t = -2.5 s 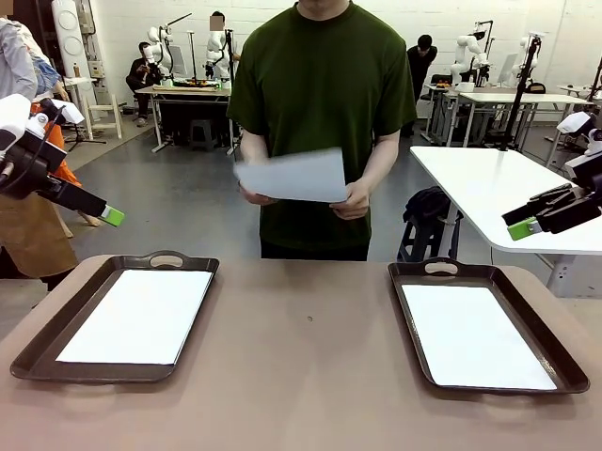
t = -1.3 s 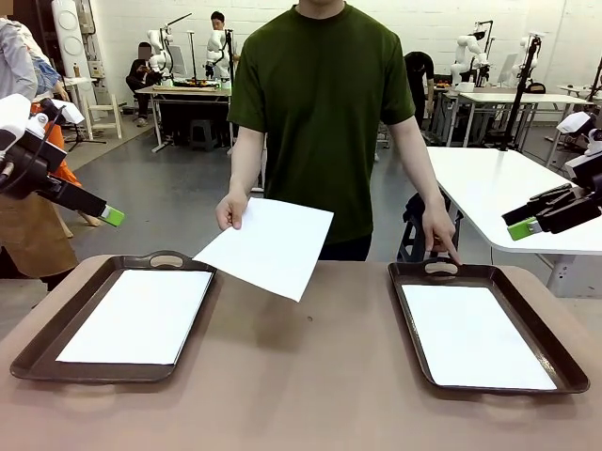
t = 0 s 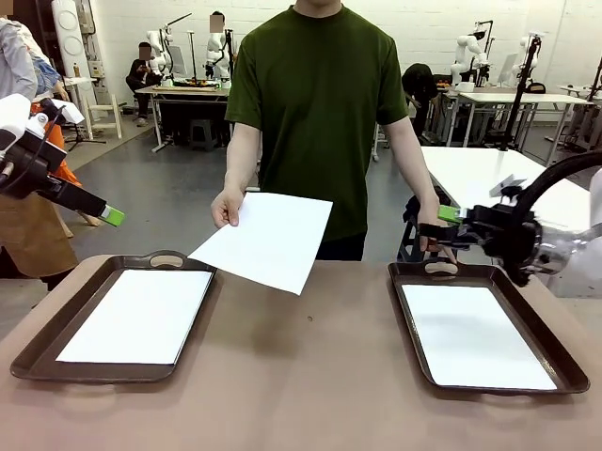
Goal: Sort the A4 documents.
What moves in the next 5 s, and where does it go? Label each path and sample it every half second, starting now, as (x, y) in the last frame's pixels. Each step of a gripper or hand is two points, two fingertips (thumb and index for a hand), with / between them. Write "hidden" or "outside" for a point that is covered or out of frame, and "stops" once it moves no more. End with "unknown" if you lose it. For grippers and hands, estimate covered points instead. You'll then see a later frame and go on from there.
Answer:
white A4 sheet: (267, 240) (271, 239) (276, 239) (281, 239) (283, 240) (282, 239) (279, 239) (279, 240) (290, 249) (299, 257) (295, 256)
hand on the left: (234, 225)/(231, 224) (237, 226)/(234, 225) (241, 226)/(237, 225) (245, 226)/(240, 225) (245, 226)/(241, 225) (245, 225)/(240, 224) (243, 222)/(238, 224) (241, 218)/(235, 224) (246, 236)/(241, 242) (249, 252)/(245, 255) (259, 256)/(251, 259)
hand on the right: (423, 250)/(456, 264) (424, 249)/(456, 263) (425, 248)/(455, 263) (423, 243)/(453, 261) (420, 239)/(449, 259) (420, 238)/(448, 259) (420, 240)/(447, 260) (421, 241)/(447, 261) (422, 242)/(447, 261) (421, 242)/(447, 261) (417, 241)/(442, 260)
robot's right gripper: (420, 228)/(439, 212) (383, 241)/(401, 217) (350, 263)/(361, 234) (325, 262)/(334, 233) (316, 258)/(324, 230) (310, 246)/(315, 229) (309, 244)/(310, 241) stops

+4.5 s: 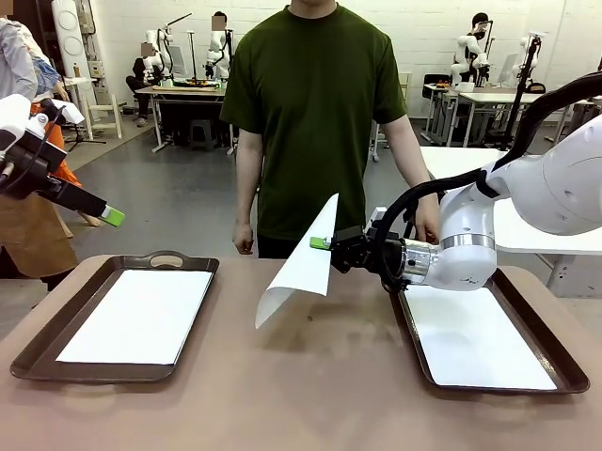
white A4 sheet: (299, 257) (295, 256) (299, 256) (358, 282) (406, 300) (437, 307) (462, 315) (471, 327) (476, 333) (478, 331) (479, 325)
hand on the left: (249, 252)/(245, 255) (259, 256)/(251, 259) (250, 255)/(245, 258) (253, 255)/(247, 258) (256, 256)/(249, 258) stops
hand on the right: (421, 242)/(447, 261) (417, 241)/(442, 260) (397, 239)/(405, 247) (377, 246)/(384, 253) (365, 251)/(371, 257) stops
robot's right gripper: (310, 244)/(310, 243) (310, 244)/(310, 243) (311, 244)/(311, 244) (369, 260)/(369, 260) (417, 282)/(417, 281) (453, 295)/(453, 294) (472, 293)/(472, 293) (491, 313)/(491, 312) (504, 320)/(504, 319) (505, 326)/(504, 326) (509, 312)/(508, 312)

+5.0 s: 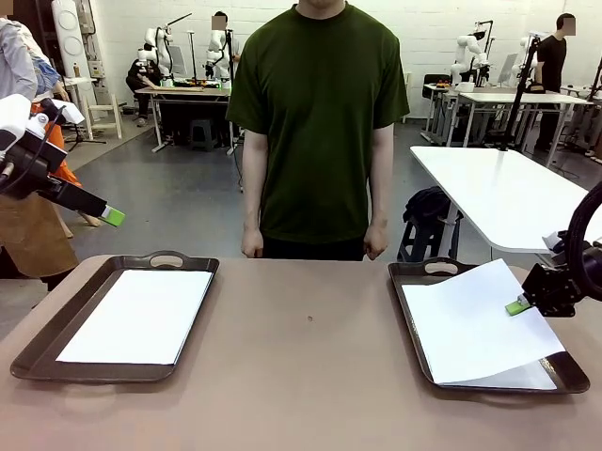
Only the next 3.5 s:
white A4 sheet: (479, 325) (476, 327) (475, 329) (474, 330) (473, 332) stops
hand on the right: (364, 254)/(372, 259) (364, 254)/(372, 259) (364, 253)/(372, 259) (365, 253)/(372, 259) (365, 253)/(373, 258) (370, 255)/(378, 259) (376, 256)/(384, 261) (379, 257)/(388, 261)
robot's right gripper: (509, 312)/(508, 312) (502, 314)/(501, 314) (504, 316)/(503, 316) (504, 321)/(493, 311) (526, 319)/(498, 299) (537, 314)/(505, 294) stops

